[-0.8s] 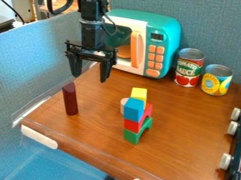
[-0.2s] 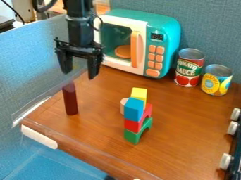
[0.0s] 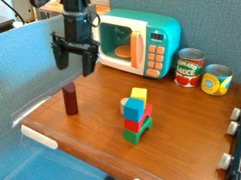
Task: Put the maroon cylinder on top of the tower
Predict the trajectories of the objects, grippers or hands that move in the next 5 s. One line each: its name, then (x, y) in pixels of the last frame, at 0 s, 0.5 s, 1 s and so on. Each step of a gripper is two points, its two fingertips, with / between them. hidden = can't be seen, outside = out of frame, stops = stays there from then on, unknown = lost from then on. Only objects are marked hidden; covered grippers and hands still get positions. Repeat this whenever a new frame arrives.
maroon cylinder: (70, 99) (70, 99) (71, 99) (73, 100) (77, 96) (82, 91) (107, 63) (126, 58) (132, 73) (131, 79) (130, 85)
black robot gripper: (62, 69)/(86, 76) (61, 76)/(82, 83) (62, 82)/(81, 90) (66, 89)/(85, 97) (70, 88)/(87, 95) (73, 84)/(88, 89) (96, 55)/(112, 60) (116, 48)/(132, 53) (122, 62)/(139, 68) (121, 68)/(137, 75) (121, 74)/(136, 81)

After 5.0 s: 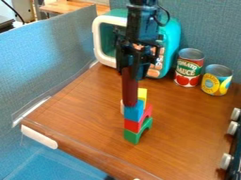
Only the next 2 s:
black robot gripper: (121, 74)/(136, 81) (123, 76)/(139, 82) (124, 77)/(145, 86) (122, 63)/(146, 73) (105, 36)/(131, 45)

